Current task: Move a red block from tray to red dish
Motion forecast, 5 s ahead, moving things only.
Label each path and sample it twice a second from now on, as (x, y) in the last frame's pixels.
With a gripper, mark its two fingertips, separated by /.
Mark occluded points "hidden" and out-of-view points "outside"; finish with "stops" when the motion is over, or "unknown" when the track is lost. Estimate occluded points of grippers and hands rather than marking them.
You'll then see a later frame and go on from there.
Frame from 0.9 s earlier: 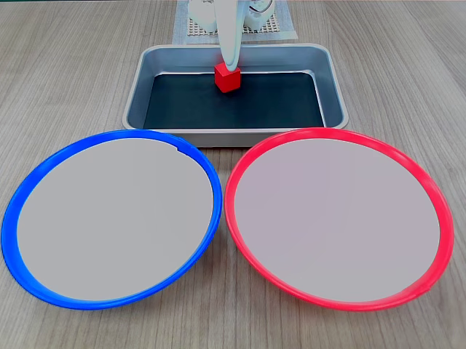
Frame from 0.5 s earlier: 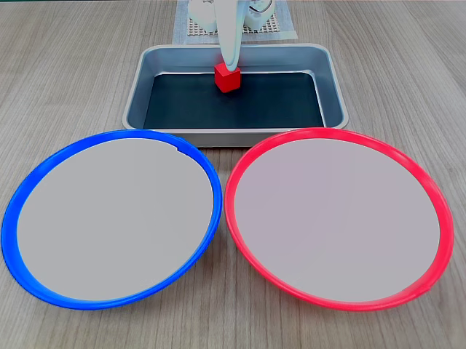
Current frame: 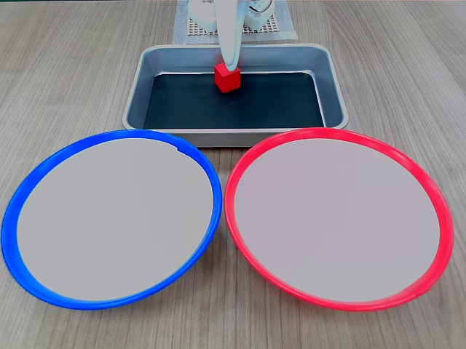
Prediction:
red block: (227, 76) (227, 76) (227, 76) (227, 76) (227, 76) (223, 80) (218, 83) (253, 128) (288, 174) (323, 220) (334, 225)
white robot gripper: (230, 70)/(233, 68) (230, 71)/(233, 68) outside (202, 39)/(230, 35) (201, 65)/(238, 52) (202, 78)/(235, 68) (204, 92)/(232, 84) (233, 127)/(273, 122) (262, 162)/(313, 160) (291, 198)/(354, 198) outside

